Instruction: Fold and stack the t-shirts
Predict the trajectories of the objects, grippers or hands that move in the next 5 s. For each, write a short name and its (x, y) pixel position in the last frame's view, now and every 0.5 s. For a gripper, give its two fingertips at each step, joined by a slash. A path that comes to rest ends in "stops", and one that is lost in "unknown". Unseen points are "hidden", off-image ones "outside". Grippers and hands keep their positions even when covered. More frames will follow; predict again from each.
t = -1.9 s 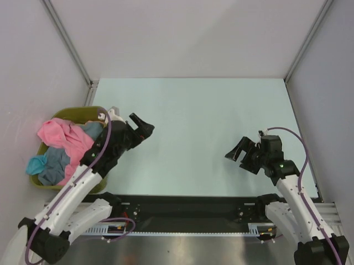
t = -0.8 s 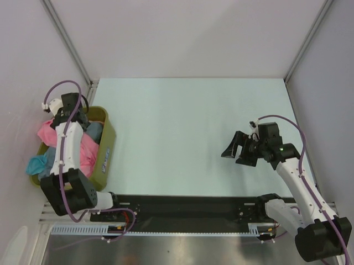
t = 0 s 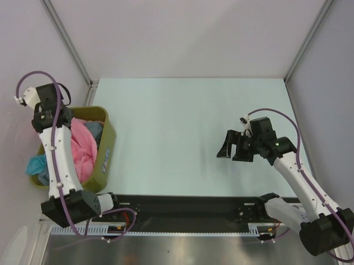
pink t-shirt: (71, 142) (129, 112) (177, 122) (195, 137) (195, 137) (195, 137) (198, 132) (205, 127) (207, 123) (192, 120) (141, 138)
robot's left gripper: (63, 119)/(63, 119) (111, 60)/(111, 60) (162, 119)/(180, 120) (150, 138)/(162, 137) (151, 134)/(161, 133) (157, 137)/(157, 137) (138, 146)/(138, 146) (130, 148)/(130, 148) (115, 125)/(115, 125) (113, 103)/(113, 103) (99, 72)/(99, 72)
robot's right gripper: (218, 155)/(232, 158) (218, 155)/(233, 158) (222, 150)/(238, 156) (224, 129)/(234, 136) (212, 109)/(223, 116) (215, 115)/(219, 117) (232, 95)/(232, 95) (258, 67)/(258, 67) (274, 64)/(274, 64) (273, 69)/(273, 69) (231, 131)/(242, 137)

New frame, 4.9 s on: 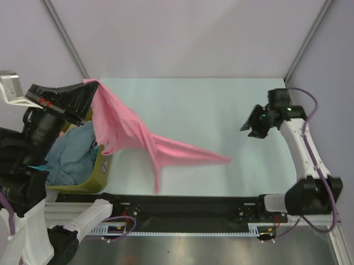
pink t-shirt: (142, 136) (136, 156) (136, 153) (136, 150) (136, 149) (136, 149) (136, 149) (151, 143) (167, 130) (169, 126) (178, 139)
robot's left gripper: (98, 77)/(98, 77) (121, 71)/(121, 71) (122, 76)/(122, 76) (108, 85)/(108, 85) (108, 85)/(108, 85) (107, 89)/(107, 89) (101, 90)/(101, 90) (87, 89)/(87, 89) (111, 74)/(111, 74) (88, 70)/(88, 70) (116, 77)/(116, 77)
robot's right gripper: (241, 130)/(248, 135) (172, 148)/(184, 137) (145, 176)/(156, 163) (165, 169)/(165, 169) (148, 182)/(157, 168) (145, 179)/(153, 166) (153, 171)/(153, 171) (220, 137)/(220, 137) (241, 110)/(241, 110) (252, 120)/(252, 120) (232, 118)/(232, 118)

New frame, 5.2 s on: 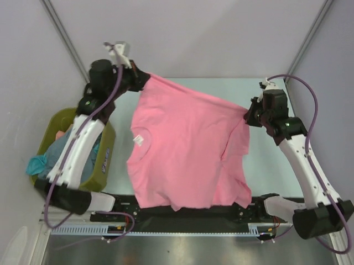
pink t-shirt: (189, 148) (195, 135) (197, 129) stops
robot's left gripper: (148, 74)/(148, 74) (161, 65)/(161, 65) (147, 69)/(162, 68) (145, 137)/(158, 136) (139, 172)/(151, 167) (147, 175)/(158, 169) (147, 180)/(158, 174) (151, 181)/(152, 181) (150, 167)/(150, 167) (148, 159)/(148, 159) (146, 159)/(146, 159)
robot's right gripper: (244, 117)/(244, 117) (239, 98)/(239, 98) (247, 97)/(259, 102) (248, 153)/(253, 156) (245, 156)/(249, 160) (243, 155)/(248, 159) (242, 154)/(247, 158) (243, 155)/(247, 159) (245, 165)/(246, 166) (226, 155)/(230, 157) (231, 152)/(240, 158)

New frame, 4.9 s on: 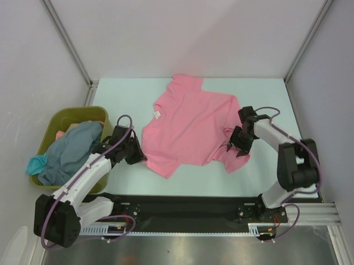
pink t-shirt: (195, 128) (195, 128) (195, 127) (195, 127) (195, 125) (189, 117) (179, 103) (169, 90) (159, 76) (147, 115) (197, 136)
robot's left gripper: (146, 159)/(146, 159) (148, 158)/(148, 158) (147, 157)/(147, 157) (145, 154)/(145, 154) (144, 152)/(144, 152) (136, 118)/(136, 118) (98, 41)/(98, 41) (107, 8)/(107, 8) (76, 7)/(76, 7) outside (149, 52)/(149, 52)
robot's right gripper: (228, 151)/(236, 155) (229, 168)/(234, 175) (229, 165)/(233, 173) (228, 168)/(231, 174) (230, 169)/(230, 169) (252, 146)/(252, 146) (275, 103)/(275, 103) (272, 82)/(272, 82) (287, 70)/(287, 70) (307, 95)/(307, 95) (265, 108)/(265, 108)

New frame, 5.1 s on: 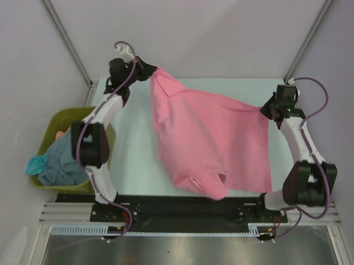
pink t-shirt: (211, 139) (215, 132) (210, 98) (184, 87) (181, 130) (196, 150) (203, 142) (207, 136) (208, 137) (209, 142) (210, 145)
robot's left gripper: (156, 67)/(156, 67) (165, 74)/(165, 74) (152, 40)/(152, 40) (100, 27)/(100, 27) (88, 23)/(88, 23) (153, 77)/(153, 77) (163, 83)/(163, 83) (165, 78)/(165, 78) (165, 88)/(165, 88) (163, 110)/(163, 110) (163, 123)/(163, 123)
robot's right gripper: (264, 111)/(264, 111) (270, 99)/(270, 99) (287, 77)/(287, 77) (307, 78)/(307, 78) (303, 82)/(303, 82) (267, 103)/(267, 103) (261, 104)/(261, 104) (265, 92)/(265, 92) (266, 96)/(266, 96) (269, 107)/(269, 107) (270, 113)/(270, 113)

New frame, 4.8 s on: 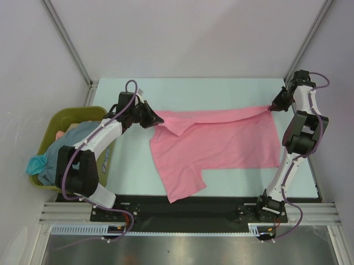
robot's left gripper: (163, 121)/(163, 121) (154, 131)/(164, 124) (147, 115)/(154, 111) (149, 116)/(158, 112) (153, 115)/(153, 115) (151, 110)/(154, 109) (141, 112)/(153, 108) (152, 132)/(164, 130) (159, 131)/(163, 131) (158, 124)/(160, 123) (154, 122)/(159, 120)
robot's right gripper: (270, 110)/(270, 110) (274, 119)/(279, 122) (272, 102)/(282, 108) (267, 107)/(276, 113) (268, 110)/(271, 111) (270, 105)/(273, 106) (264, 101)/(276, 108) (195, 121)/(200, 125) (181, 131)/(185, 134) (179, 127)/(180, 128) (176, 110)/(179, 113)

